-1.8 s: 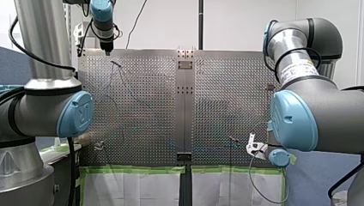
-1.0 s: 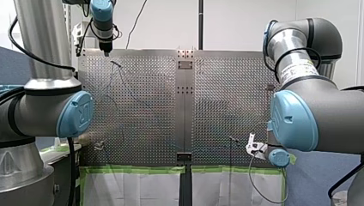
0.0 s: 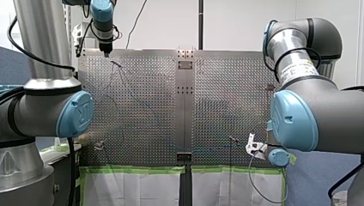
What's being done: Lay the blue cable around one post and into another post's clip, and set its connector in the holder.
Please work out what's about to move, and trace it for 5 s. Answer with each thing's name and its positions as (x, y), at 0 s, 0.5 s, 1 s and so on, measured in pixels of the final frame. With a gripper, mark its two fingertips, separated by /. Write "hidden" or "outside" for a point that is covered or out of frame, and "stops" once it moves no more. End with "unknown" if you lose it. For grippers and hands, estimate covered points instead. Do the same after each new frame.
left gripper: (105, 57)/(109, 57) (103, 57)/(107, 57) (102, 58)/(106, 58) (106, 61)/(110, 61) (119, 74)/(123, 73) (130, 93)/(134, 92) (141, 111)/(145, 110) (152, 129)/(155, 127) (162, 137)/(165, 135) (168, 138)/(172, 137) (172, 142)/(175, 139)

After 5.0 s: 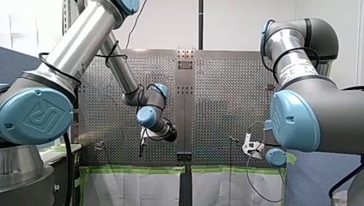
left gripper: (172, 142)/(175, 139) (176, 144)/(179, 141) (180, 146)/(182, 143) (181, 141)/(183, 138) (181, 140)/(183, 138) (180, 146)/(181, 143) (182, 150)/(183, 147) (184, 151)/(186, 148) (185, 148)/(187, 145) stops

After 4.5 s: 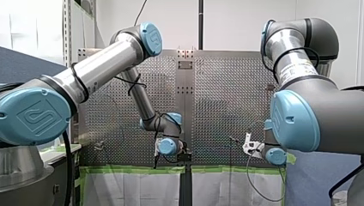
blue cable: (149, 113) (149, 113) (149, 113) (149, 112) (150, 112) (151, 112) (153, 112) (156, 112) stops
left gripper: (185, 148)/(187, 145) (186, 148)/(188, 145) (186, 148)/(188, 145) (189, 148)/(190, 145) (192, 149)/(193, 146) (198, 148)/(199, 145) (204, 148)/(205, 145) (210, 147)/(211, 144) (215, 145)/(216, 142) (217, 148)/(218, 145) (216, 149)/(217, 146)
right gripper: (251, 148)/(251, 146) (252, 148)/(252, 146) (252, 148)/(252, 146) (253, 148)/(253, 146) (254, 148)/(254, 146) (257, 149)/(257, 146) (263, 149)/(263, 147) (271, 148)/(271, 146) (275, 147)/(275, 145) stops

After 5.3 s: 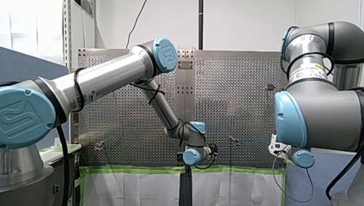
left gripper: (216, 150)/(217, 147) (215, 150)/(216, 147) (213, 151)/(214, 148) (211, 150)/(212, 146) (210, 149)/(211, 145) (214, 152)/(215, 148) (218, 153)/(219, 150) (219, 150)/(221, 146) (222, 146)/(223, 142) (221, 144)/(222, 140) (218, 144)/(219, 140)

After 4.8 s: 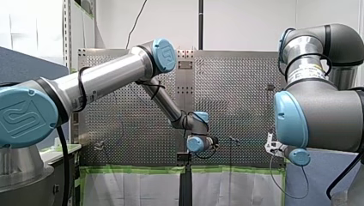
left gripper: (219, 143)/(220, 139) (217, 146)/(218, 142) (213, 145)/(215, 141) (211, 143)/(213, 139) (211, 142)/(212, 139) (210, 142)/(211, 138) (210, 141)/(211, 138) (209, 141)/(210, 137) (208, 140)/(209, 137) (207, 140)/(208, 137) (205, 138)/(206, 137)
right gripper: (273, 147)/(273, 145) (272, 147)/(272, 145) (272, 147)/(272, 145) (272, 146)/(272, 144) (272, 147)/(272, 144) (272, 146)/(272, 143) (272, 143)/(272, 141) (272, 141)/(272, 139) (272, 140)/(272, 138) stops

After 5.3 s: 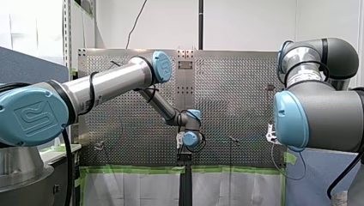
left gripper: (204, 138)/(204, 136) (205, 140)/(206, 139) (208, 143)/(208, 141) (212, 142)/(212, 141) (220, 147)/(220, 145) (228, 152)/(228, 150) (228, 150)/(228, 148) (226, 146)/(227, 145) (225, 143)/(225, 141) (219, 142)/(220, 141) (218, 142)/(219, 141)
right gripper: (272, 137)/(272, 134) (272, 137)/(272, 135) (270, 137)/(270, 135) (268, 138)/(268, 136) (267, 139)/(267, 136) (266, 139)/(266, 137) stops

